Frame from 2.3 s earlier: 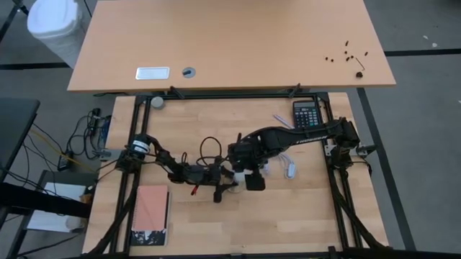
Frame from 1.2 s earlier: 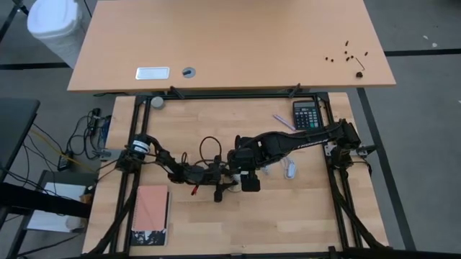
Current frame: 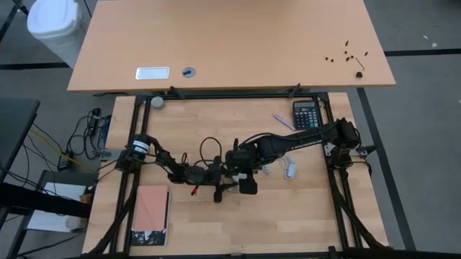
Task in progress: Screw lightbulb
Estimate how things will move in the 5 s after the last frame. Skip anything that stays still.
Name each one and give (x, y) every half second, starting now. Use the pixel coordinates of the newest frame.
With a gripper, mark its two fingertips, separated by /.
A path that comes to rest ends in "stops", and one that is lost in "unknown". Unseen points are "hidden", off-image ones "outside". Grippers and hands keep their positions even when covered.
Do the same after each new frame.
robot's right gripper: (241, 185)/(241, 169) (239, 184)/(240, 166) (237, 185)/(236, 167) (236, 183)/(235, 167) (237, 182)/(236, 169) (236, 180)/(237, 168) (234, 177)/(239, 166) (232, 174)/(241, 165) (231, 170)/(243, 167) (232, 172)/(245, 170) (229, 170)/(244, 166)

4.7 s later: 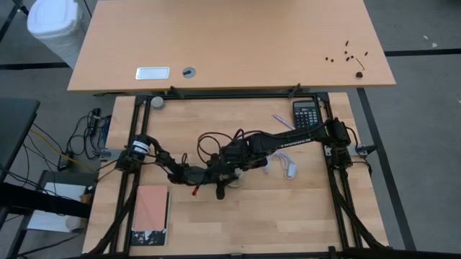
robot's right gripper: (230, 171)/(244, 168) (229, 170)/(244, 165) (230, 170)/(244, 165) (233, 167)/(247, 162) (234, 159)/(247, 153) (231, 159)/(238, 148) (242, 162)/(241, 145) (244, 162)/(236, 144) (242, 173)/(232, 154) (241, 175)/(231, 156) (241, 176)/(232, 158)

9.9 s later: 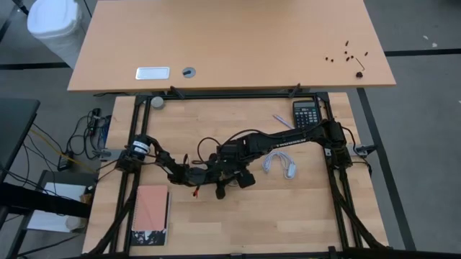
robot's right gripper: (236, 178)/(231, 166) (234, 178)/(233, 165) (232, 180)/(234, 167) (233, 177)/(238, 166) (231, 174)/(239, 166) (229, 172)/(239, 165) (224, 176)/(236, 166) (225, 175)/(236, 163) (225, 166)/(235, 153) (239, 151)/(249, 136) (252, 174)/(260, 157)

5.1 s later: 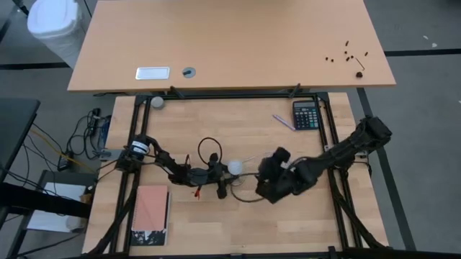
white light bulb: (235, 168) (236, 168) (237, 171) (239, 173) (241, 175) (244, 173) stops
round lamp base with socket: (236, 178) (237, 179) (239, 182) (241, 184) (243, 186) (245, 185) stops
robot's left gripper: (236, 169)/(238, 177) (237, 170)/(239, 178) (237, 172)/(239, 180) (238, 174)/(239, 183) (244, 176)/(245, 185) (248, 174)/(249, 183) stops
robot's right gripper: (255, 176)/(263, 160) (254, 176)/(262, 162) (249, 173)/(254, 158) (247, 179)/(247, 163) (247, 184)/(246, 168) (248, 186)/(247, 170) (248, 186)/(247, 170) (249, 190)/(248, 174) (255, 193)/(253, 178) (250, 185)/(249, 170) (252, 194)/(249, 179)

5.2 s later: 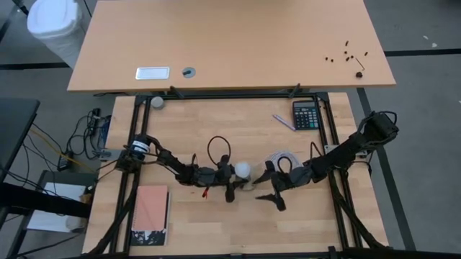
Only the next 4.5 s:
white light bulb: (243, 170) (243, 176) (242, 177) (242, 179) (243, 180) (245, 179) (251, 176) (251, 181) stops
round lamp base with socket: (247, 182) (248, 188) (248, 189) (248, 192) (248, 194) (248, 193) (247, 189) (246, 193) stops
robot's left gripper: (247, 172)/(249, 180) (248, 179)/(249, 187) (249, 178)/(249, 186) (249, 180)/(249, 189) (249, 184)/(249, 193) (249, 182)/(249, 191) (249, 178)/(249, 187) (249, 184)/(249, 192) (249, 180)/(249, 189) (247, 184)/(247, 192)
robot's right gripper: (255, 198)/(252, 183) (249, 186)/(248, 172) (253, 195)/(249, 181) (251, 189)/(250, 175) (247, 187)/(245, 174) (248, 195)/(244, 182) (260, 202)/(255, 189) (255, 191)/(254, 178) (258, 199)/(255, 185) (256, 191)/(255, 178)

